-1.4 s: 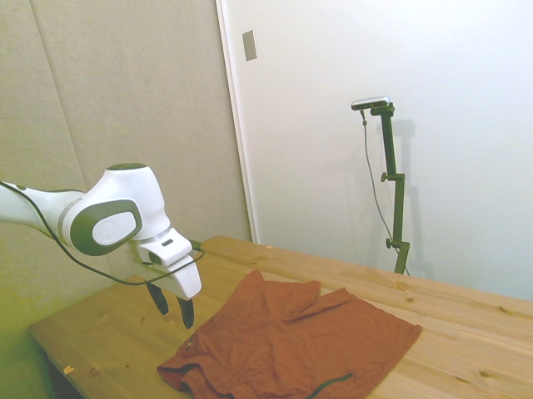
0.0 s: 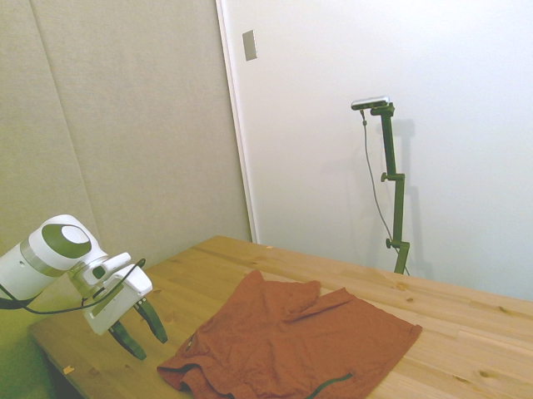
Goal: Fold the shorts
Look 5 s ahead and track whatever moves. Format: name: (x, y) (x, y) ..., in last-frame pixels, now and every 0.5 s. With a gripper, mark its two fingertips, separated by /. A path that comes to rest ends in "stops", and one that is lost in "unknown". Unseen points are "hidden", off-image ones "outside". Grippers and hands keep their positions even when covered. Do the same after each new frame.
rust-brown shorts: (291, 346) (291, 346) (291, 346) (291, 346) (292, 345) (293, 344) (297, 343) (311, 354) stops
gripper: (163, 338)/(143, 353) (176, 349)/(157, 365) (186, 350)/(167, 366) (186, 355)/(172, 366) (181, 361)/(175, 366) (181, 339)/(180, 339) (215, 313)/(215, 313) (251, 358)/(251, 358) outside (286, 366)/(271, 361) (230, 299)/(213, 314)

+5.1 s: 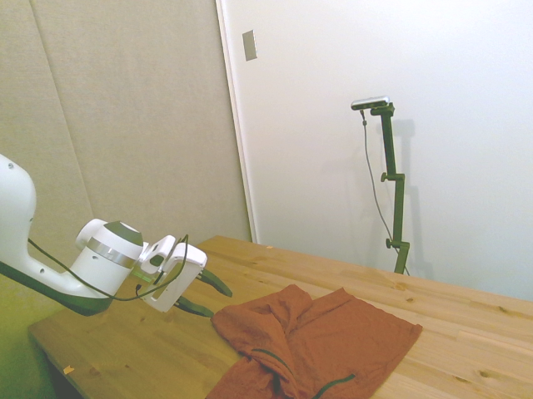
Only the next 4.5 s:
rust-brown shorts: (308, 354) (308, 354) (310, 354) (312, 353) (314, 352) (316, 352) (322, 350) (328, 357) stops
gripper: (229, 294)/(212, 312) (224, 303)/(206, 321) (249, 308)/(231, 325) (245, 307)/(234, 316) (244, 308)/(240, 311) (270, 280)/(270, 280) (355, 266)/(355, 266) (387, 297)/(386, 297) (404, 288)/(391, 290) (376, 271)/(347, 269)

